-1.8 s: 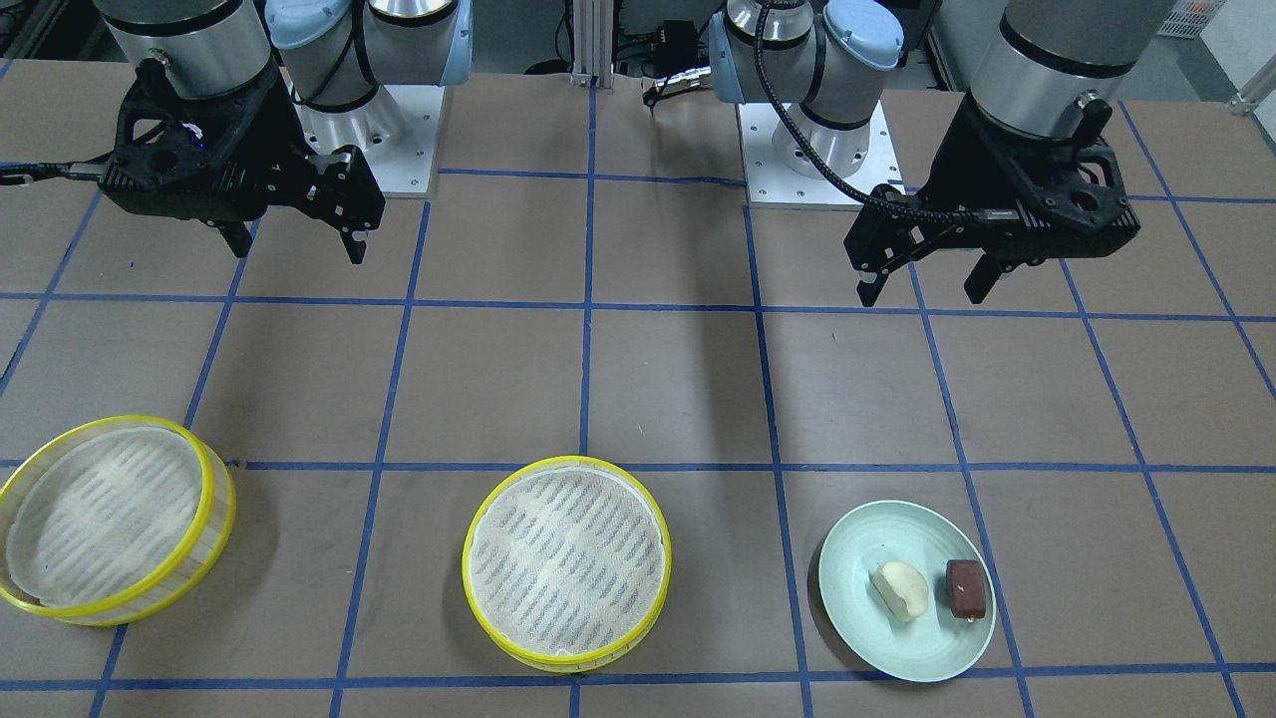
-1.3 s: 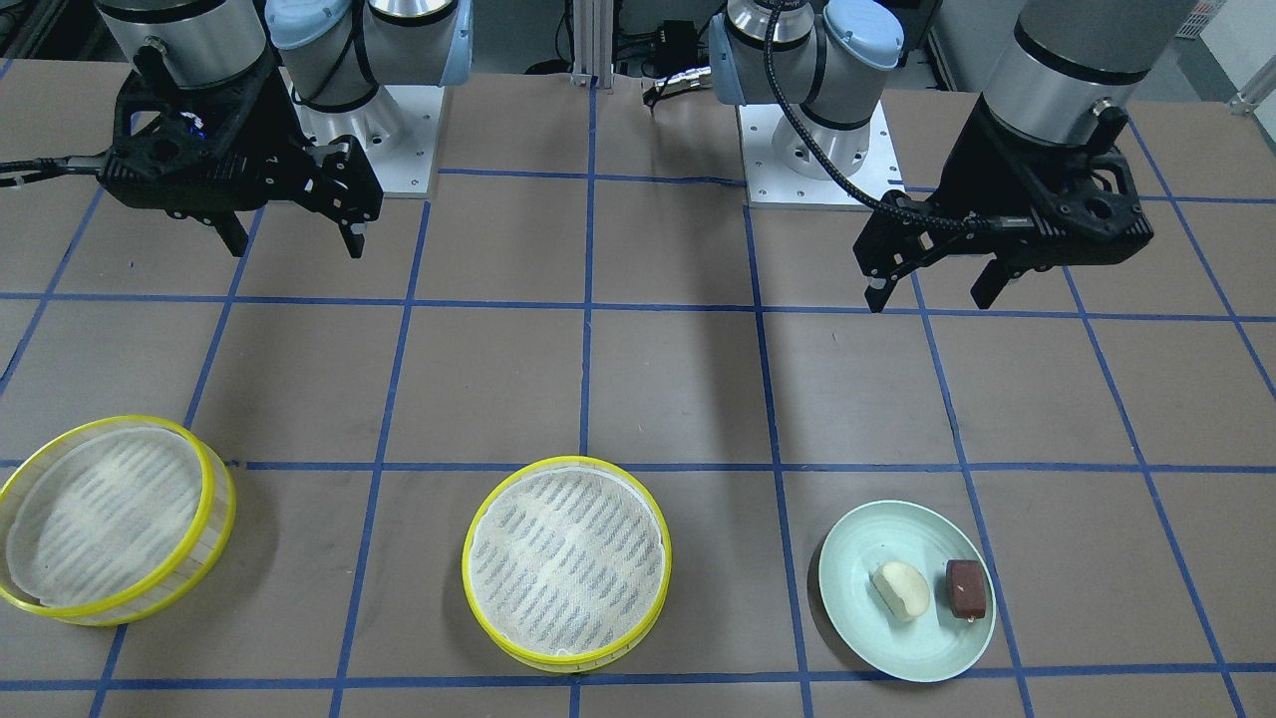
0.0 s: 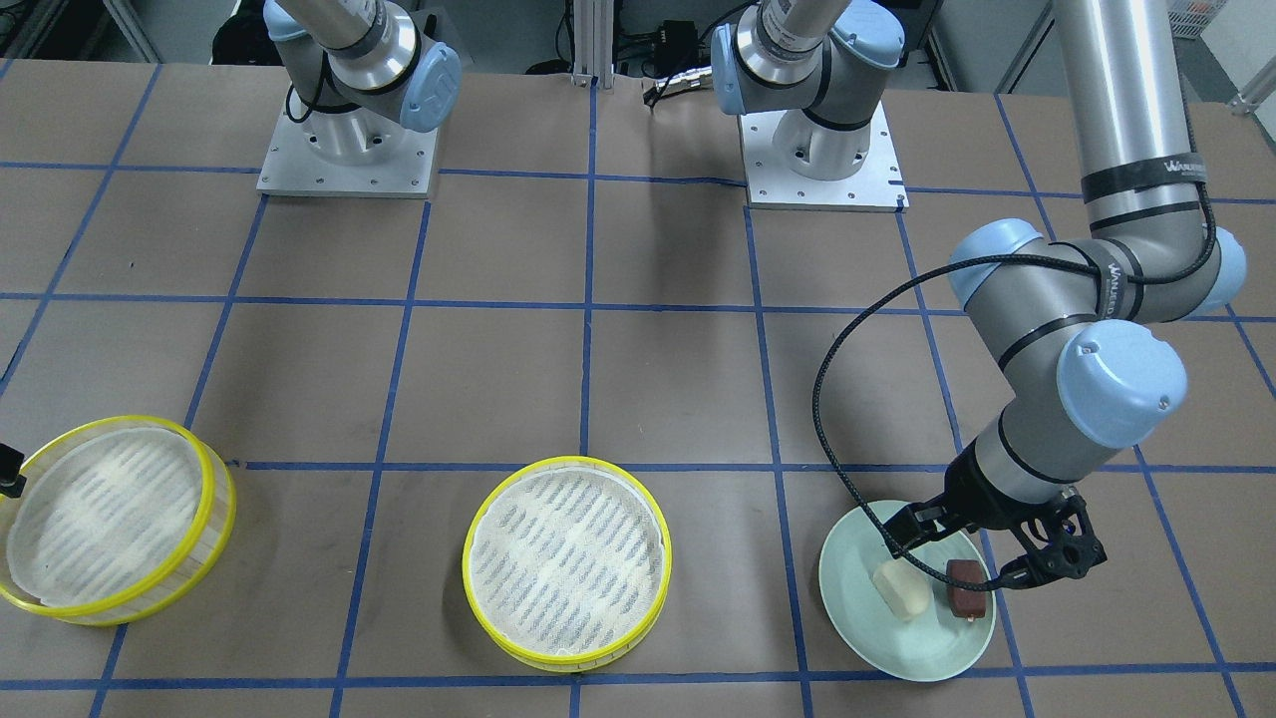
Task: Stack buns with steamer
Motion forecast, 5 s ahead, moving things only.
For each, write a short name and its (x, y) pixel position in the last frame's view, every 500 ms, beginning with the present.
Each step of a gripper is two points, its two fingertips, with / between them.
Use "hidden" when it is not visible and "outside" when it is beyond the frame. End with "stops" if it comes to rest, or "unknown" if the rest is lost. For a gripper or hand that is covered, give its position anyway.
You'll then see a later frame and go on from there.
yellow-rimmed steamer tray: (114, 519) (114, 519) (114, 519) (112, 516) (109, 513) (106, 515) (165, 518) (205, 507) (295, 505) (444, 514) (524, 523)
white bun: (899, 590) (899, 590) (899, 590) (862, 602) (804, 615) (657, 599) (609, 579) (603, 586) (604, 592) (604, 592) hidden
robot's left gripper: (957, 524)/(889, 548) (931, 546)/(875, 578) (924, 571)/(880, 601) (908, 603)/(900, 608) (783, 614)/(776, 618) (647, 588)/(641, 591) (632, 563)/(593, 583) (629, 544)/(565, 578) (704, 555)/(634, 581) (882, 574)/(803, 589) (955, 590)/(878, 601)
robot's right gripper: (18, 489)/outside (33, 506)/outside (38, 507)/outside (23, 512)/(6, 512) (10, 513)/(2, 513) (1, 514)/outside (63, 509)/(54, 509) (113, 483)/(104, 482) (162, 467)/(153, 465) (347, 465)/(339, 462) (449, 492)/(441, 489)

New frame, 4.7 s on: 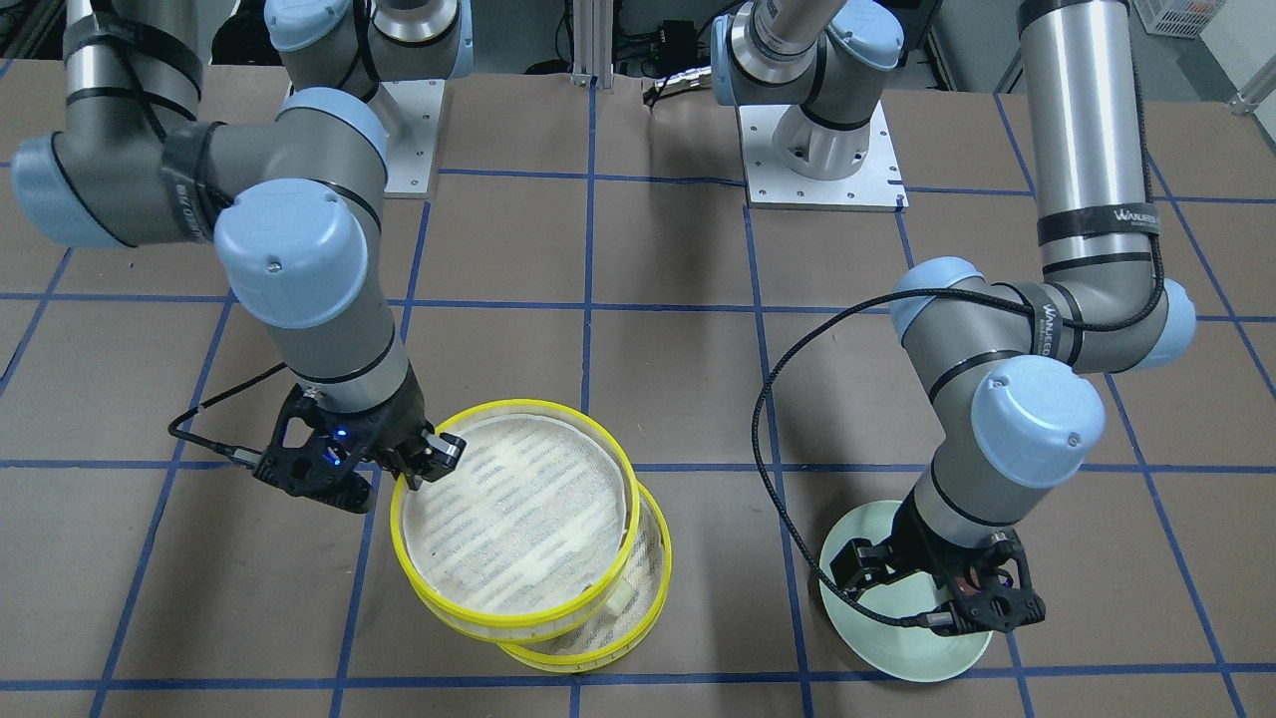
yellow-rimmed steamer tray: (516, 519) (531, 527) (547, 536) (560, 542) stops
brown bun: hidden hidden hidden (965, 588) (934, 586) (851, 579) (767, 571) (679, 545) (613, 539) (572, 561) (552, 572)
robot's left gripper: (926, 580)/(847, 592) (988, 600)/(907, 608) (1008, 598)/(929, 599) (984, 593)/(931, 594) (980, 604)/(965, 604) (930, 601)/(919, 603) (770, 575)/(762, 578) (629, 536)/(620, 539) (642, 515)/(577, 535) (687, 505)/(605, 514) (853, 481)/(763, 488)
robot's right gripper: (416, 479)/(408, 476) (459, 496)/(451, 493) (463, 498)/(455, 495) (473, 498)/(466, 496) (479, 507)/(471, 504) (479, 512)/(469, 508) (497, 523)/(439, 503) (438, 460)/(352, 441) (372, 349)/(275, 336) (368, 315)/(265, 307) (357, 302)/(251, 293)

